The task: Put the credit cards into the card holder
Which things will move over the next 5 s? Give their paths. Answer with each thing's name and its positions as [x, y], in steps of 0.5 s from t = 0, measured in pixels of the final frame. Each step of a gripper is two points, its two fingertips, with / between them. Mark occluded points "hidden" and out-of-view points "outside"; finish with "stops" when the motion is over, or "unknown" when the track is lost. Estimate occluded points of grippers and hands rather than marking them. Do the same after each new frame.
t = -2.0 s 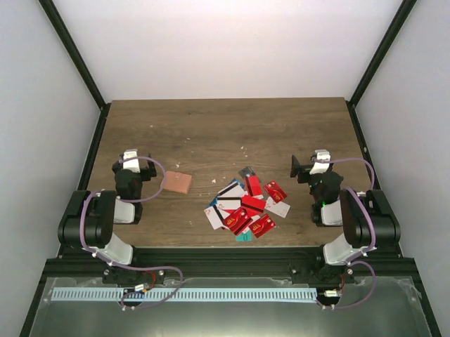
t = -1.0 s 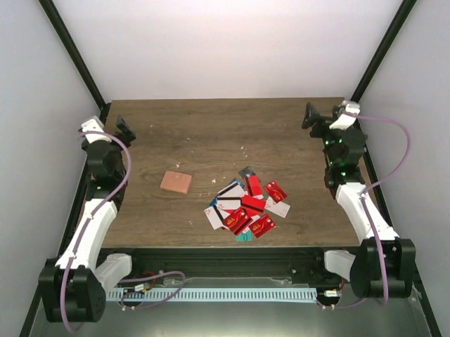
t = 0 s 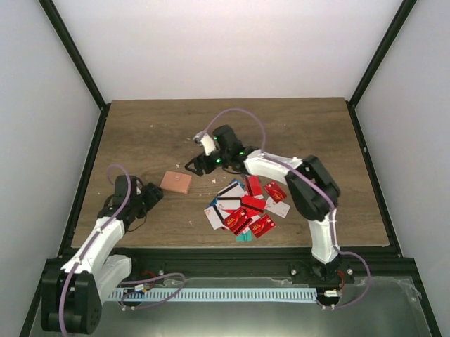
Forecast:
pink card holder: [176, 182] [178, 183] [179, 184] [180, 184] [181, 184] [187, 187] [194, 191] [199, 193] [202, 195] [200, 192] [198, 179]
robot's left gripper: [150, 201]/[162, 189] [164, 197]/[171, 191] [172, 192]/[178, 188] [166, 188]/[176, 182] [168, 193]/[177, 186] [177, 190]/[178, 189] [184, 191]/[184, 191] [194, 191]/[194, 191] [196, 193]/[197, 193] [197, 190]/[198, 190] [197, 178]/[198, 178]
robot's right gripper: [186, 167]/[197, 158] [180, 170]/[187, 166] [188, 203]/[193, 200] [188, 188]/[195, 185] [189, 176]/[194, 174] [195, 192]/[197, 191] [200, 188]/[208, 184] [199, 196]/[210, 191] [203, 195]/[214, 191] [201, 193]/[213, 188] [199, 183]/[210, 179]

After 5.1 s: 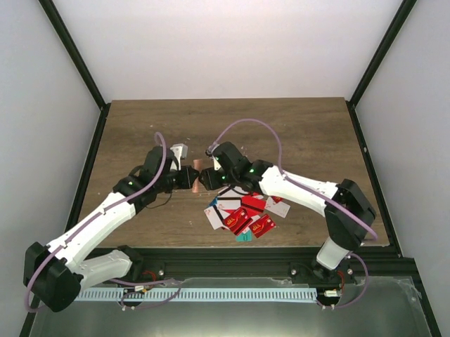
pink card holder: [197, 176] [202, 170] [208, 169] [210, 169] [212, 170] [214, 171] [215, 172] [216, 171] [216, 170] [211, 172] [204, 177]
robot's left gripper: [198, 173]/[198, 173] [202, 167]/[203, 167] [204, 167]/[205, 167] [207, 167]/[207, 167] [208, 168]/[208, 168] [209, 169]/[209, 169] [210, 170]/[210, 170] [210, 169]/[211, 169] [211, 168]/[211, 168] [202, 167]/[202, 167] [173, 177]/[190, 174]
robot's right gripper: [199, 180]/[211, 176] [215, 187]/[227, 184] [225, 182]/[236, 178] [213, 171]/[223, 167] [214, 170]/[223, 167] [227, 171]/[235, 169] [231, 176]/[240, 172] [228, 176]/[237, 174] [228, 172]/[229, 172] [220, 169]/[220, 169] [215, 178]/[215, 178]

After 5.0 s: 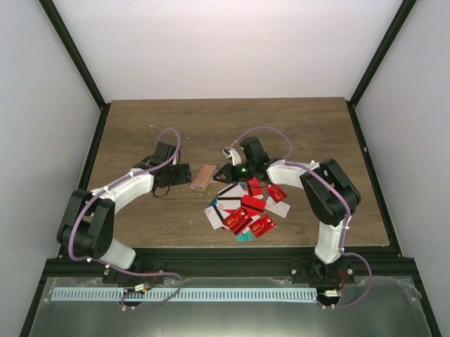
pink card holder: [203, 178] [206, 176] [207, 174] [208, 177] [213, 181] [213, 179] [213, 179] [213, 180] [215, 179] stops
robot's left gripper: [173, 178]/[191, 175] [185, 179]/[206, 179] [192, 177]/[210, 177] [188, 171]/[205, 171] [186, 171]/[202, 172] [185, 172]/[200, 172] [183, 176]/[197, 176] [184, 178]/[198, 178] [189, 176]/[203, 176] [197, 172]/[211, 173] [210, 175]/[223, 177]
robot's right gripper: [214, 178]/[215, 178] [216, 177]/[216, 177] [217, 172]/[217, 172] [228, 184]/[229, 184] [240, 184]/[240, 184] [238, 175]/[243, 175] [234, 166]/[241, 165] [229, 166]/[236, 165] [230, 174]/[236, 173] [231, 178]/[236, 178] [238, 167]/[247, 167]

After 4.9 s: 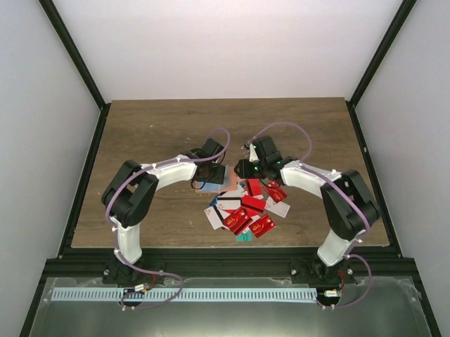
red VIP card: [236, 219] [236, 219] [236, 219] [236, 219] hidden hidden hidden [240, 237] hidden hidden [243, 238]
robot's left gripper: [209, 176]/[222, 177] [214, 175]/[230, 179] [228, 191]/[244, 198] [232, 210]/[247, 218] [237, 222]/[252, 234] [237, 230]/[250, 238] [238, 237]/[251, 243] [228, 231]/[243, 238] [233, 239]/[248, 246] [237, 238]/[250, 244] [233, 226]/[245, 230]
robot's right gripper: [235, 169]/[243, 169] [245, 179]/[259, 181] [245, 206]/[262, 210] [254, 213]/[272, 218] [258, 219]/[276, 224] [261, 221]/[279, 226] [257, 224]/[274, 230] [254, 224]/[270, 230] [253, 233]/[269, 238] [250, 238]/[264, 244] [246, 241]/[256, 247]

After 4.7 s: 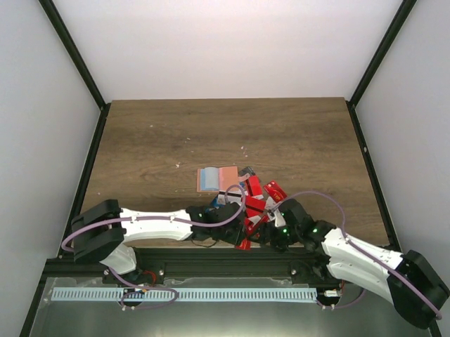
red VIP card: [243, 238] [243, 239] [243, 239] [243, 240] [242, 235] [240, 209] [229, 180] [220, 172] [192, 163] [179, 166] [171, 167]
robot's left gripper: [233, 231]/[245, 236] [235, 223]/[246, 228] [241, 223]/[252, 228] [241, 226]/[252, 230] [241, 226]/[251, 231] [217, 186]/[231, 188] [209, 178]/[218, 179] [222, 175]/[222, 175] [185, 167]/[185, 167] [170, 170]/[171, 170] [170, 170]/[170, 170]
robot's right gripper: [248, 239]/[260, 245] [245, 247]/[256, 253] [246, 249]/[256, 255] [246, 247]/[253, 251] [248, 247]/[248, 247] [245, 223]/[245, 223] [233, 187]/[233, 187] [231, 184]/[231, 183] [204, 176]/[213, 175] [197, 195]/[207, 192] [200, 189]/[210, 187]

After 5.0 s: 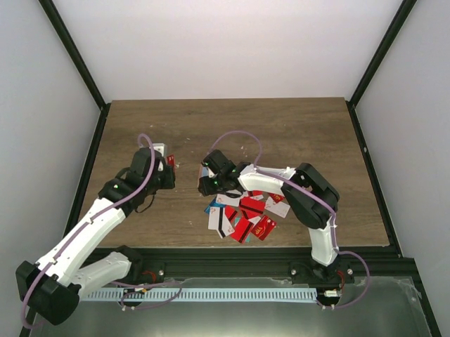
pink card holder: [218, 178] [219, 176] [220, 175] [221, 174] [223, 174] [226, 174] [230, 171] [224, 174] [214, 180] [204, 185] [203, 186]
red VIP card: [171, 167] [172, 168] [173, 169] [174, 170] [177, 170] [183, 171] [203, 164] [205, 165] [200, 169] [195, 172] hidden
robot's left gripper: [170, 170]/[170, 170] [171, 171]/[171, 171] [172, 172]/[172, 172] [173, 173]/[173, 173] [173, 173]/[173, 173] [181, 173]/[182, 173] [201, 165]/[201, 165] [210, 163]/[210, 163] [203, 176]/[203, 176] [192, 174]/[193, 174] [179, 184]/[179, 184]
robot's right gripper: [200, 189]/[210, 187] [207, 182]/[218, 180] [209, 180]/[221, 178] [206, 171]/[222, 167] [212, 176]/[223, 173] [224, 176]/[235, 174] [230, 171]/[241, 170] [239, 144]/[255, 144] [237, 157]/[248, 157] [223, 183]/[231, 183] [226, 181]/[237, 180]

